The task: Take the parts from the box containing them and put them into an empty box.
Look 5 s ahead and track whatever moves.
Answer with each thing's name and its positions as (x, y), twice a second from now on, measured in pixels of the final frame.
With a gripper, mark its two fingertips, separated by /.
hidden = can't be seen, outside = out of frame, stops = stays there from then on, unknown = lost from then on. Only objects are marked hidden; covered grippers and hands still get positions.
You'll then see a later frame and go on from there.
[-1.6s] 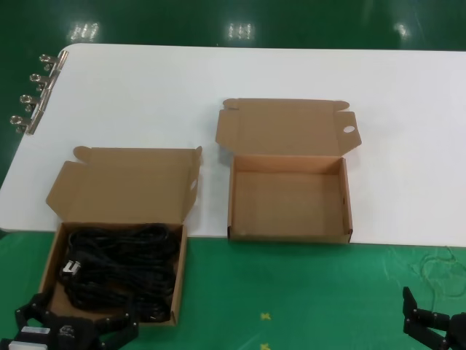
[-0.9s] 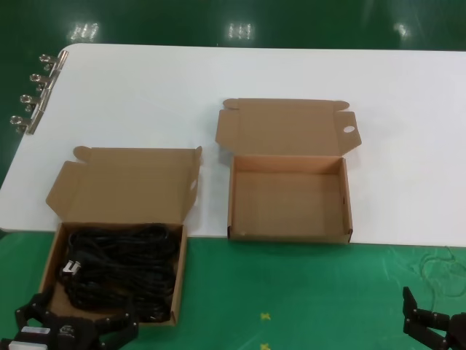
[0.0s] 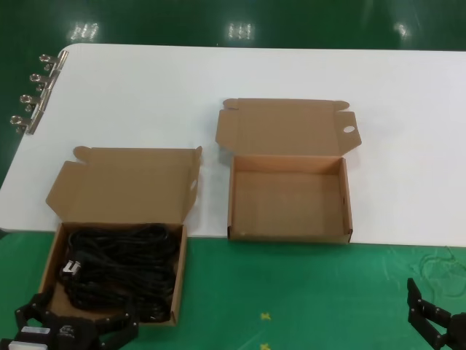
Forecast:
left gripper: (51, 287)/(131, 297) (51, 287)/(131, 297) (54, 284)/(134, 294) (51, 269)/(146, 282) (102, 223)/(160, 273) (117, 191)/(142, 265) (92, 182)/(113, 256) (103, 182)/(123, 255) (114, 188)/(130, 259) (121, 209)/(118, 276) (128, 229)/(106, 294)
right gripper: (410, 279)/(465, 273) (422, 273)/(454, 270) (432, 269)/(446, 268) (428, 270)/(451, 268) (416, 274)/(462, 270) (409, 281)/(465, 275) (406, 286)/(465, 280) stops

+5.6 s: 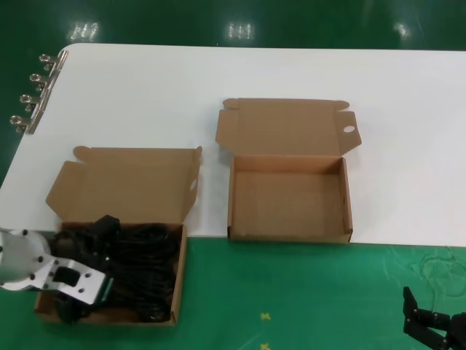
bundled black power cord: (116, 272) (117, 272) (117, 272) (118, 271) (118, 268) (146, 243) (213, 211) (272, 198) (289, 200) (296, 207) (293, 214)
left gripper: (120, 237)/(93, 301) (121, 241)/(101, 297) (119, 252)/(105, 289) (116, 263)/(110, 281) (115, 261)/(110, 277) (142, 235)/(138, 251) (211, 203)/(207, 218) (273, 189)/(269, 204) (291, 191)/(287, 206) (298, 184)/(291, 215) (301, 174)/(287, 230)

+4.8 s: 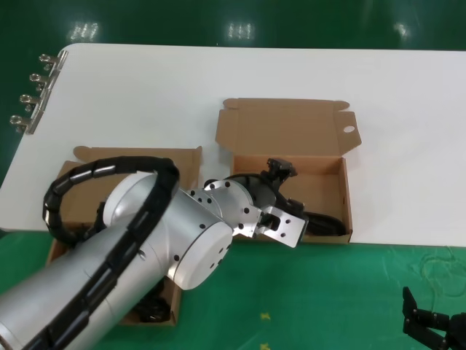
left gripper: (296, 174)/(284, 225) (307, 174)/(291, 237) (301, 187)/(315, 257) (248, 212)/(289, 269) (162, 244)/(230, 277) (77, 276)/(171, 284) (59, 283)/(145, 289) (56, 283)/(136, 295) (50, 285)/(131, 296) (43, 287)/(125, 298) (37, 290)/(119, 301)

